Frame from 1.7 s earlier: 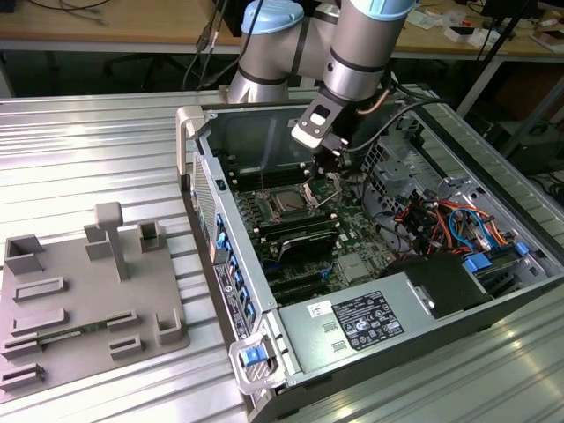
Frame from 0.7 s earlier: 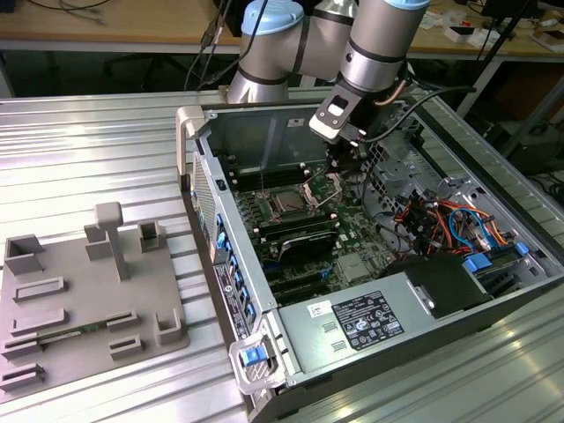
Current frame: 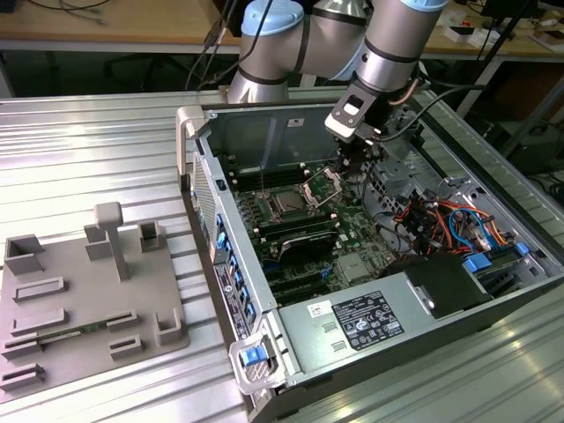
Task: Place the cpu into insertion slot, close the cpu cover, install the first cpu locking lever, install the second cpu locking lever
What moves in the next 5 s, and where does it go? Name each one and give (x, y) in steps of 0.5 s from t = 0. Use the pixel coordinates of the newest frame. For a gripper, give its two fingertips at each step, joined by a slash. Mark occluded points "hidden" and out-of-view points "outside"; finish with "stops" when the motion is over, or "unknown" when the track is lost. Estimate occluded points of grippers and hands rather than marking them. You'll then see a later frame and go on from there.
metal CPU socket cover: (322, 189) (322, 189) (322, 189) (322, 188) (320, 186) (317, 186) (314, 185) (311, 186) (308, 186) (305, 186) (302, 188)
gripper: (345, 164)/(345, 163) (351, 163)/(351, 163) (351, 166)/(351, 166) (347, 170)/(347, 170) (342, 172)/(341, 171) (336, 173)/(336, 172) (329, 174)/(329, 174) (325, 175)/(325, 175) (320, 176)/(320, 176) (317, 177)/(317, 177) (308, 180)/(308, 180)

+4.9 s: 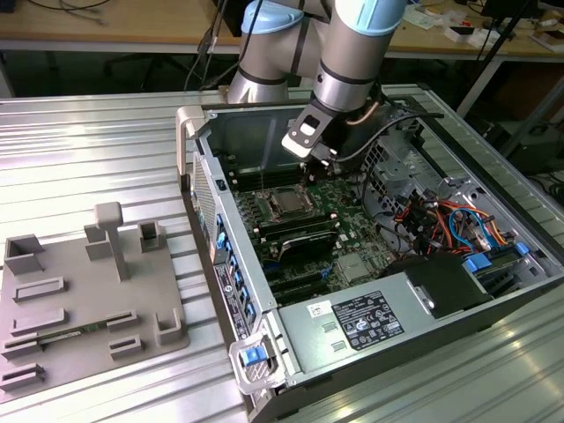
metal CPU socket cover: (303, 187) (299, 191) (294, 195) (293, 198) (291, 200) stops
gripper: (312, 179)/(311, 179) (299, 183)/(299, 183) (290, 187)/(290, 187) (285, 190)/(285, 189) (283, 193)/(283, 193) (282, 195)/(282, 195) stops

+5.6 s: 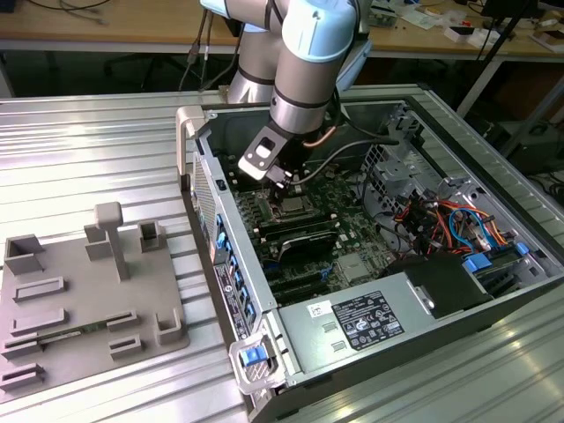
gripper: (279, 196)/(279, 196) (279, 196)/(279, 196) (279, 195)/(279, 195) (283, 194)/(282, 194) (289, 193)/(289, 193) (291, 193)/(291, 193) stops

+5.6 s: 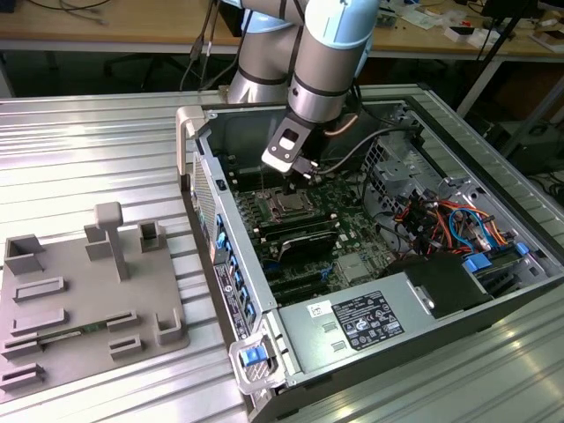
gripper: (292, 187)/(292, 187) (293, 185)/(293, 185) (293, 185)/(293, 184) (293, 185)/(293, 184) (292, 185)/(292, 184) (292, 184)/(292, 184) (285, 185)/(285, 185) (278, 186)/(278, 186) (278, 186)/(277, 186) (274, 187)/(273, 187) (257, 190)/(257, 190)

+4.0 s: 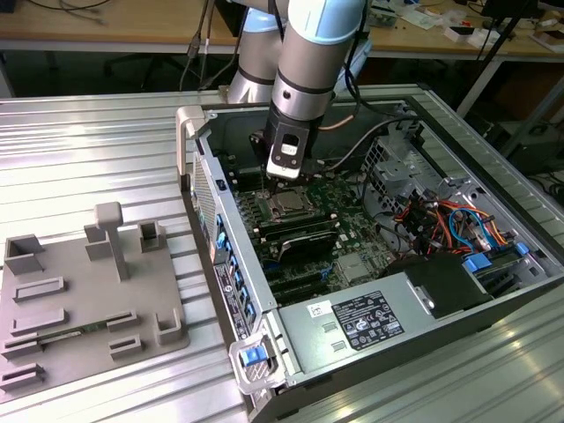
gripper: (278, 186)/(277, 186) (274, 187)/(273, 187) (257, 190)/(257, 190) (255, 190)/(255, 190) (254, 190)/(254, 190) (252, 184)/(252, 184) (251, 181)/(250, 181) (251, 180)/(251, 180) (254, 179)/(254, 179) (259, 179)/(258, 178) (267, 177)/(266, 177)

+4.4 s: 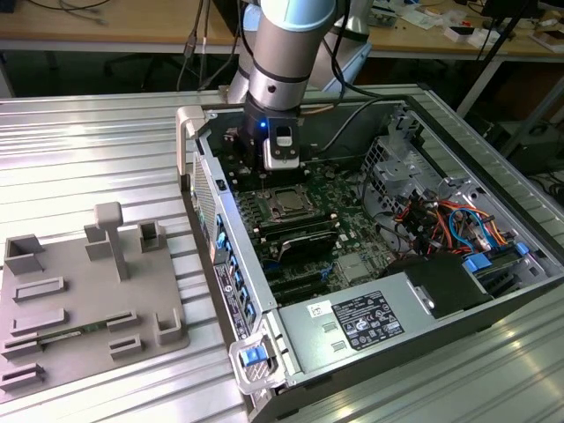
thin CPU locking lever: (263, 182) (265, 182) (268, 182) (270, 183) (273, 183) stops
gripper: (257, 179)/(257, 179) (265, 177)/(265, 177) (271, 177)/(271, 176) (273, 176)/(273, 176) (272, 177)/(272, 176) (273, 177)/(272, 177) (273, 177)/(273, 177) (273, 177)/(273, 177) (274, 177)/(273, 177) (276, 176)/(276, 176) (279, 176)/(278, 176)

